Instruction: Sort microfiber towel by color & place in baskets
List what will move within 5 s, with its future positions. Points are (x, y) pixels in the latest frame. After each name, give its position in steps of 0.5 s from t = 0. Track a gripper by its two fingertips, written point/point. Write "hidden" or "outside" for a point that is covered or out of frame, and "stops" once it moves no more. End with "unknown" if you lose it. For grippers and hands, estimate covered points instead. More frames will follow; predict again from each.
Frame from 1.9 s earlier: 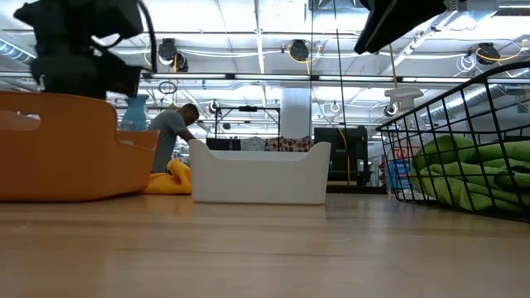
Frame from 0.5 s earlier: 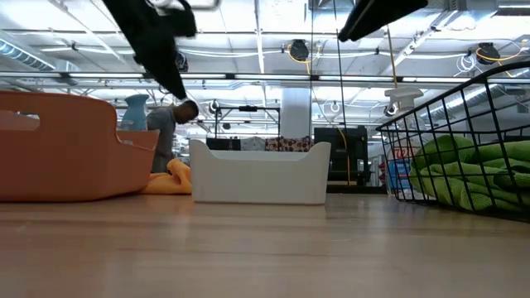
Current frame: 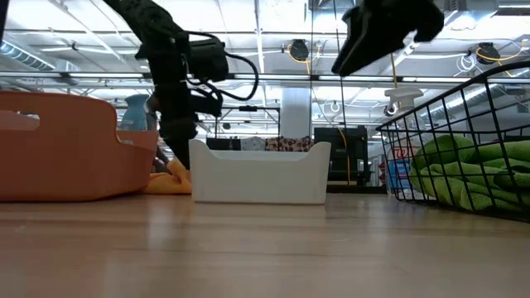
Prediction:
orange microfiber towel: (172, 180) (174, 181) (176, 181) (211, 148) (219, 99) (237, 72) (240, 67) (257, 72) (271, 70) stops
orange plastic basket: (70, 147) (70, 147) (70, 147) (79, 146) (84, 146) (84, 146) (84, 146) (84, 146) (84, 146) (81, 146) (78, 146)
robot's left gripper: (189, 159)/(189, 167) (190, 180)/(189, 187) (192, 185)/(192, 185) (217, 112)/(217, 112) (219, 50)/(219, 50) (238, 7)/(238, 6) outside outside (194, 78)/(195, 79) (206, 112)/(205, 113) (183, 131)/(182, 132)
robot's right gripper: (340, 74)/(334, 72) (343, 85)/(336, 81) (338, 79)/(331, 77) (337, 77)/(330, 75) (303, 58)/(301, 59) (276, 4)/(284, 10) (258, 24)/(272, 35) (264, 31)/(265, 31) (279, 21)/(279, 21) (280, 22)/(280, 22) (281, 25)/(281, 25)

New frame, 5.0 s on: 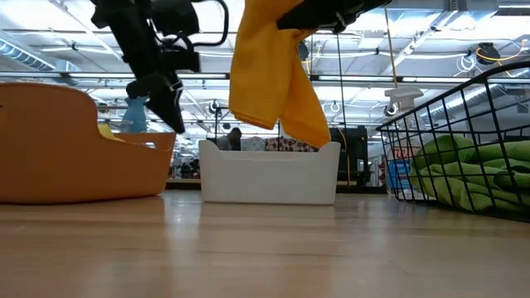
orange microfiber towel: (274, 73) (276, 76) (270, 94) (268, 111) (266, 114) (266, 116) (265, 118) (265, 122) (264, 126) (263, 131) (262, 135)
robot's left gripper: (183, 131)/(182, 132) (180, 100)/(180, 101) (146, 61)/(143, 58) (93, 43)/(84, 36) (94, 106)/(89, 106) (167, 53)/(166, 51) (224, 66)/(229, 65) (259, 77)/(272, 76) (258, 90)/(259, 90) (251, 102)/(252, 103) (254, 101)/(255, 102)
robot's right gripper: (281, 25)/(281, 25) (281, 29)/(281, 29) (273, 62)/(273, 62) (270, 84)/(270, 84) (267, 89)/(267, 89) (266, 94)/(266, 94) (272, 100)/(272, 100) (270, 97)/(270, 97) (292, 92)/(291, 91) (303, 67)/(305, 69) (284, 118)/(284, 118)

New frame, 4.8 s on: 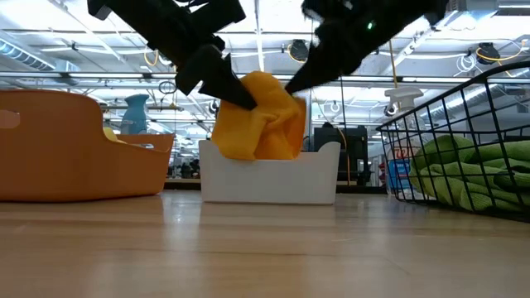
orange microfiber towel: (263, 132) (261, 138) (263, 146) (264, 152) (264, 153) (266, 161) (269, 165) (270, 167) (274, 168) stops
robot's left gripper: (254, 103)/(254, 104) (253, 100)/(254, 102) (249, 82)/(257, 91) (251, 95)/(259, 101) (264, 92)/(268, 94) (233, 61)/(237, 60) (242, 111)/(246, 113) (252, 128)/(255, 129) (261, 122)/(264, 124) (270, 127)/(272, 127) (265, 165)/(267, 167)
robot's right gripper: (284, 90)/(286, 90) (287, 134)/(287, 134) (290, 139)/(290, 139) (296, 129)/(297, 128) (286, 84)/(287, 85) (269, 141)/(269, 141) (280, 172)/(280, 172) (283, 123)/(283, 123) (282, 178)/(282, 178) (277, 169)/(277, 169) (277, 144)/(277, 144)

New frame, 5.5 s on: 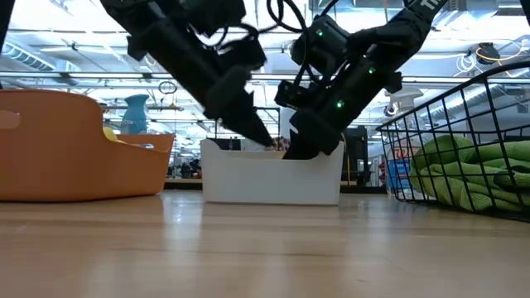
robot's left gripper: (268, 144)/(270, 144) (269, 119)/(272, 118) (270, 139)/(272, 140) (284, 109)/(285, 108) (280, 129)/(281, 129) (287, 145)/(289, 146) (253, 134)/(247, 131) (180, 136)/(161, 127) (207, 140)/(195, 133) (224, 126)/(215, 118) (273, 78)/(271, 67)
robot's right gripper: (276, 175)/(276, 175) (276, 148)/(276, 148) (320, 87)/(320, 87) (422, 69)/(422, 69) outside outside outside outside outside outside outside

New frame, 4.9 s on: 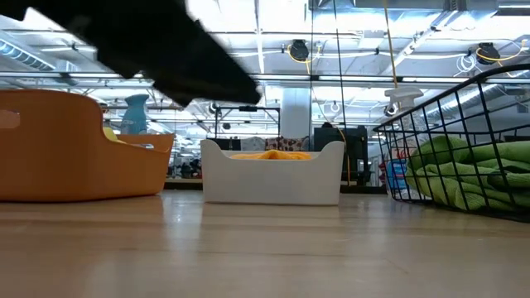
orange microfiber towel: hidden hidden (460, 4) (389, 12) (330, 19) (317, 30) (301, 78) (276, 103) (261, 99) (264, 105) (268, 122)
robot's left gripper: (254, 100)/(249, 91) outside outside outside (286, 6)/outside (289, 24)/(295, 23) (275, 82)/(276, 83) (251, 100)/(252, 101) (226, 104)/(226, 105) (239, 89)/(240, 90) (256, 115)/(256, 115)
robot's right gripper: outside outside outside (373, 19)/(372, 18) (337, 14)/(336, 13) (319, 23)/(318, 23) (349, 42)/(341, 38) (374, 29)/(365, 22) (360, 4)/outside (358, 42)/(358, 33) (301, 63)/(301, 63)

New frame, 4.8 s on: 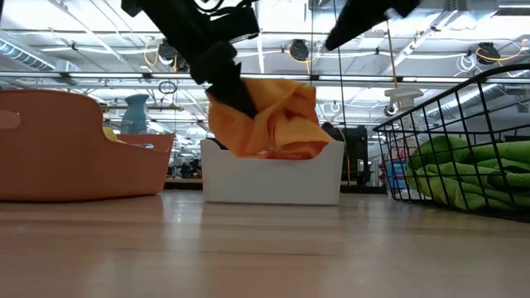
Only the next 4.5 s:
orange microfiber towel: (268, 120) (266, 126) (263, 134) (262, 138) (263, 143) (272, 152) (272, 154) (271, 155) (274, 154) (278, 159)
robot's left gripper: (254, 113)/(254, 113) (256, 116)/(256, 116) (253, 115)/(257, 117) (270, 65)/(273, 64) (270, 123)/(270, 123) (263, 160)/(264, 161) (266, 119)/(267, 119) (254, 148)/(254, 148) (261, 113)/(261, 113) (259, 150)/(259, 150)
robot's right gripper: (330, 49)/(331, 45) (273, 84)/(273, 84) (285, 139)/(285, 139) (289, 147)/(289, 147) (289, 148)/(289, 148) (291, 125)/(291, 125) (290, 120)/(290, 120) (291, 163)/(291, 163) (291, 153)/(291, 153) (289, 152)/(289, 152)

